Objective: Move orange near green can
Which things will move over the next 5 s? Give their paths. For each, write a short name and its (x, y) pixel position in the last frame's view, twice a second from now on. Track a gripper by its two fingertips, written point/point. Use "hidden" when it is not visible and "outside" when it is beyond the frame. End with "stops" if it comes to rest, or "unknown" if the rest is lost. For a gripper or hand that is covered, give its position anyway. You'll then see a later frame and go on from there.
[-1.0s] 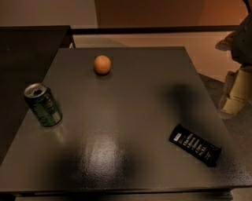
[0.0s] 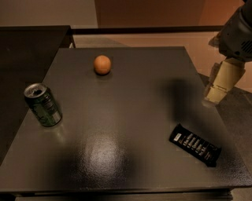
orange: (102, 65) (102, 65) (102, 65) (102, 65) (102, 65) (102, 65) (102, 65) (102, 65) (102, 65) (102, 61) (102, 59)
robot gripper: (208, 104)/(210, 43) (185, 92)/(194, 41) (162, 80)/(178, 40) (142, 71)/(162, 38) (126, 66)/(145, 37) (112, 68)/(129, 40) (104, 73)/(119, 46) (100, 75)/(112, 52) (99, 74)/(105, 60) (99, 70)/(104, 56) (98, 69)/(104, 54)

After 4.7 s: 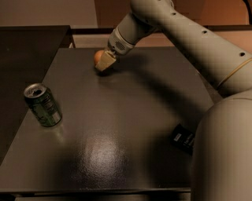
orange: (102, 59) (101, 58) (100, 57) (92, 64) (87, 71) (82, 77) (79, 85) (76, 92) (73, 97) (71, 99) (70, 100)
robot gripper: (99, 69)/(104, 55) (98, 69)/(103, 54) (97, 68)/(102, 53) (90, 76)/(95, 60) (86, 83)/(89, 67) (82, 90)/(85, 72) (80, 98)/(82, 80) (77, 105)/(78, 87) (74, 110)/(76, 92) (73, 112)/(74, 94) (72, 114)/(74, 95)

